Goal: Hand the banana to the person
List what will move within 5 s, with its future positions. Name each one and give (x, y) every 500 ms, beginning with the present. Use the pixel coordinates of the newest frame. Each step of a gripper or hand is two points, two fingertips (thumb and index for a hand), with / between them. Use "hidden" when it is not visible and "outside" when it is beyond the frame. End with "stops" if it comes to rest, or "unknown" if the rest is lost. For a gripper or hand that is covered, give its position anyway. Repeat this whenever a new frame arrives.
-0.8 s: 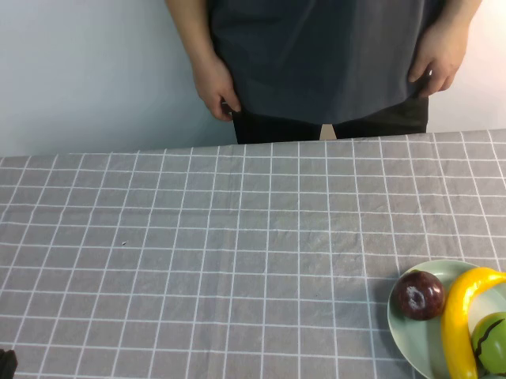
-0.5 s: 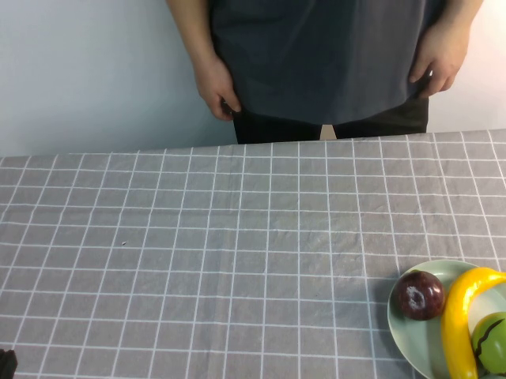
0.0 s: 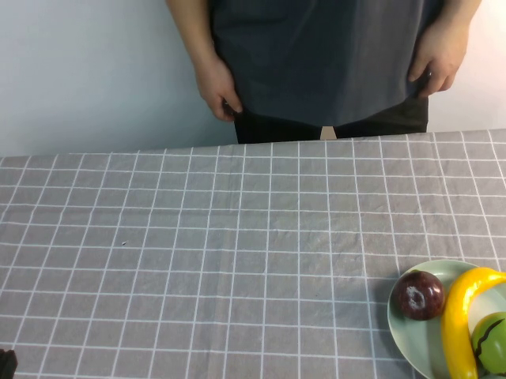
hand on the left: (240, 111)/(232, 120) (247, 112)/(239, 122) (246, 108)/(237, 118) (245, 105)/(236, 115) (244, 101)/(234, 112) (250, 104)/(239, 115) (244, 106)/(235, 117) (240, 104)/(231, 114) stops
hand on the right: (410, 80)/(420, 96) (420, 75)/(429, 90) (419, 75)/(427, 89) (418, 75)/(425, 88) (417, 75)/(423, 87) (420, 75)/(426, 87) (415, 78)/(421, 91) stops
robot's right gripper: outside outside outside outside outside (478, 343)/(498, 344) (442, 325)/(474, 326) (436, 329)/(467, 330) (435, 335)/(466, 336) (429, 339)/(459, 340) (426, 347)/(455, 347)

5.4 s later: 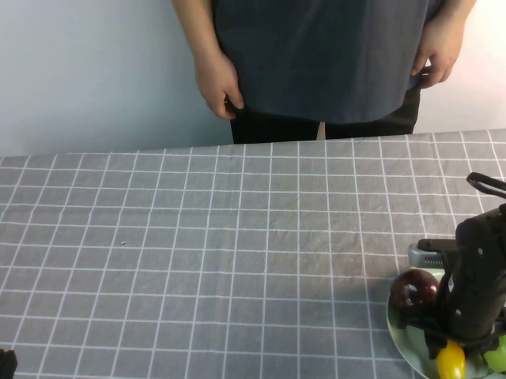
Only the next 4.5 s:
yellow banana: (457, 325) (461, 303) (458, 256) (404, 204) (349, 161) (337, 155) (329, 150) (321, 148) (313, 147) (314, 150)
dark purple mangosteen: (416, 293) (432, 284) (427, 281) stops
hand on the left: (241, 107)/(233, 118) (262, 122)/(254, 135) (309, 159)/(338, 185) (325, 168)/(349, 192) (328, 168)/(340, 187) (317, 163)/(328, 178) (308, 159)/(320, 174) (308, 136)/(312, 164) (308, 109)/(303, 155) (301, 120)/(305, 164)
hand on the right: (414, 73)/(421, 87) (417, 71)/(422, 86) (421, 68)/(423, 83) (422, 68)/(423, 83) (423, 67)/(424, 82) (422, 69)/(423, 84) (420, 69)/(423, 84) (418, 70)/(422, 85) (417, 71)/(423, 86) (421, 69)/(425, 84)
robot's right gripper: (427, 347)/(451, 348) (429, 319)/(455, 321) (445, 296)/(472, 296) (361, 194)/(383, 180) (329, 198)/(349, 185) (329, 198)/(368, 177) (475, 231)/(477, 231) outside outside outside

